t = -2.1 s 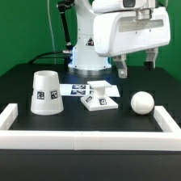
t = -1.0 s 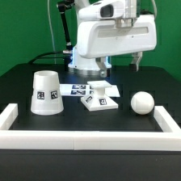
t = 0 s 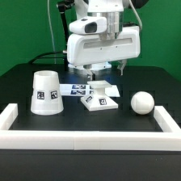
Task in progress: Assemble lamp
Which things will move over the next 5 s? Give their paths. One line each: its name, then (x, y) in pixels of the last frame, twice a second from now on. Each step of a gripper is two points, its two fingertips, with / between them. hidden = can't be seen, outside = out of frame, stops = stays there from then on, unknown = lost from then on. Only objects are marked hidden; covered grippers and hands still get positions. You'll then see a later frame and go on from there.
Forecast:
white lamp base: (99, 98) (99, 98) (99, 98) (99, 98) (99, 98) (98, 98) (99, 102) (107, 109) (116, 111) (132, 117) (145, 122)
robot gripper: (93, 78)/(119, 73) (92, 79)/(119, 75) (90, 82)/(116, 78) (86, 86)/(112, 82) (88, 88)/(111, 83) (89, 89)/(110, 84) (90, 91)/(111, 86) (97, 98)/(120, 93) (103, 100)/(130, 98) (118, 105)/(146, 103) (132, 110)/(161, 108)

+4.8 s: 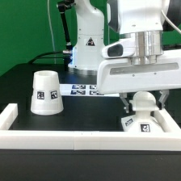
white lamp base: (143, 121) (146, 124) stops
robot gripper: (130, 109)/(159, 106) (134, 113)/(163, 110) (132, 114)/(167, 111) (131, 99)/(167, 96) (130, 90)/(164, 87) (128, 89)/(162, 87) (126, 91)/(159, 89) (127, 93)/(159, 92) (128, 97)/(159, 97) (129, 101)/(160, 101) (129, 105)/(159, 105)

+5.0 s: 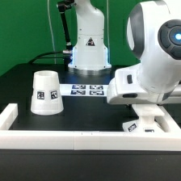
white lamp bulb: hidden hidden (133, 83) (133, 81) (132, 76) (130, 72) (129, 67) (136, 69) (143, 71) (150, 76) (150, 81)
robot gripper: (129, 105)/(159, 105) (131, 106)/(157, 105) (120, 88)/(147, 83) (119, 87)/(147, 82) (118, 80)/(146, 75) (116, 72)/(146, 69) (115, 64)/(146, 62) (122, 65)/(153, 64) (130, 66)/(160, 66) (138, 71)/(167, 70) (138, 76)/(167, 75)

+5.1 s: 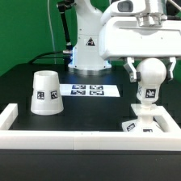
white lamp base: (146, 124) (144, 124) (144, 124) (144, 124) (144, 124) (144, 124) (142, 124) stops
white lamp bulb: (150, 83) (149, 87) (148, 88) (147, 87) (147, 87) (145, 87) stops
robot gripper: (138, 77)/(167, 76) (137, 82)/(166, 81) (135, 82)/(165, 82) (132, 82)/(165, 83) (132, 74)/(165, 75) (128, 66)/(162, 67) (125, 69)/(159, 69) (131, 74)/(165, 71) (132, 78)/(164, 73) (132, 79)/(160, 74) (130, 79)/(161, 74)

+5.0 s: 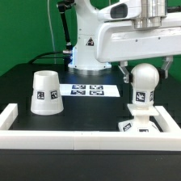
white lamp base: (142, 124) (147, 124) (148, 124) stops
white lamp bulb: (144, 87) (149, 87) (152, 88) stops
robot gripper: (130, 79)/(161, 74) (134, 77)/(165, 76) (137, 76)/(165, 77) (138, 75)/(160, 80) (141, 75)/(157, 81) (138, 75)/(161, 81) (132, 79)/(169, 79) (131, 80)/(172, 78) (139, 81)/(171, 77) (145, 82)/(166, 76) (149, 84)/(159, 77)

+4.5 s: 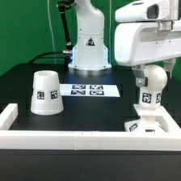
robot gripper: (145, 82)/(166, 76) (149, 84)/(159, 77) (153, 85)/(152, 77) (155, 86)/(147, 78) (151, 86)/(151, 78) (146, 85)/(155, 79) (142, 84)/(162, 80) (138, 83)/(167, 82) (134, 83)/(166, 84) (133, 81)/(165, 85) (136, 79)/(162, 86)

